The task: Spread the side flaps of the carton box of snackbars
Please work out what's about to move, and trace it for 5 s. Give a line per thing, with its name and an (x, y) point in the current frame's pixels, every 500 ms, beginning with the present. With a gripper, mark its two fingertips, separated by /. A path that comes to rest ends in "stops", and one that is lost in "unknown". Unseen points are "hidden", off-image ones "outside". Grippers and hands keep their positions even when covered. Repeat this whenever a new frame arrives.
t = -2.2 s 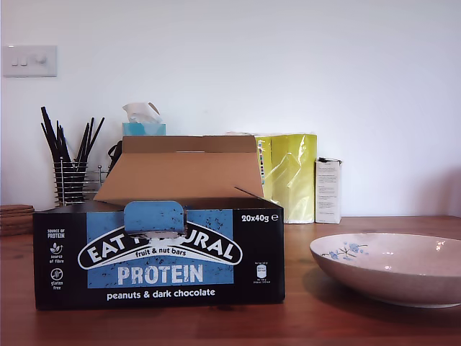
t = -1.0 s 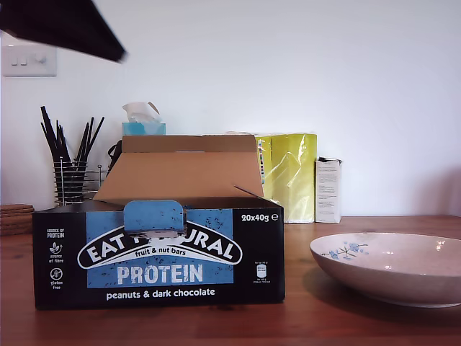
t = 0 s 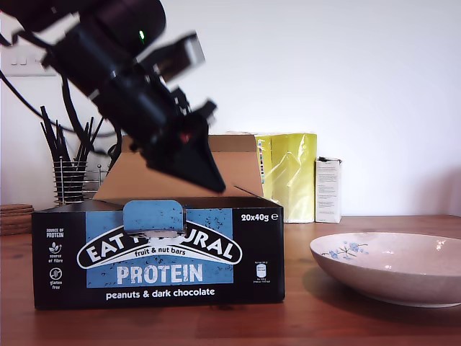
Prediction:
robot's left gripper: (227, 193)/(228, 193) (261, 196)/(262, 196) (301, 166)/(301, 166) (315, 186)/(315, 186) (320, 215)/(321, 215) (307, 195)/(307, 195) (183, 128)/(192, 128) (106, 144)/(161, 147) (73, 174)/(130, 180) (66, 197)/(123, 201) (68, 218)/(124, 224)

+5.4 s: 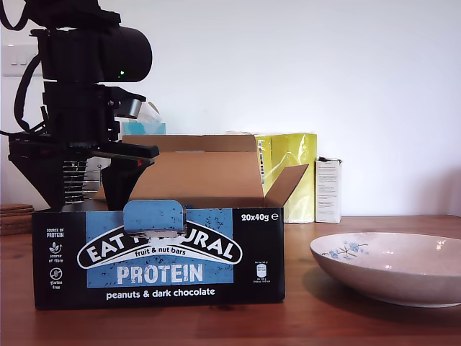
black and blue snack bar carton: (163, 228) (158, 228) (151, 228) stops
robot's left gripper: (60, 218)/(115, 227) (59, 205)/(111, 216) (49, 183)/(102, 196) (27, 162)/(79, 180) outside/(51, 181) outside/(28, 182) outside/(36, 182) outside/(35, 194) outside/(45, 212) outside/(32, 237) (6, 170)/(62, 170)

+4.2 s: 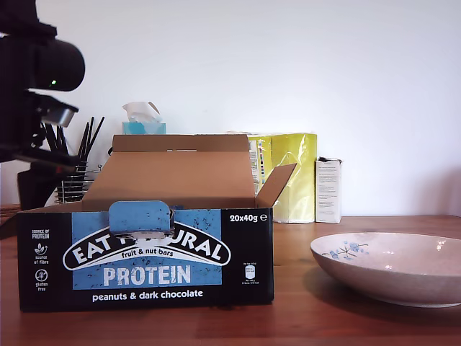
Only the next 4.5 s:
robot's left gripper: outside/(31, 231) outside/(36, 237) (31, 128)/(80, 120) (83, 66)/(89, 63) (33, 27)/(33, 26) outside (6, 51)/(6, 51) outside outside unknown

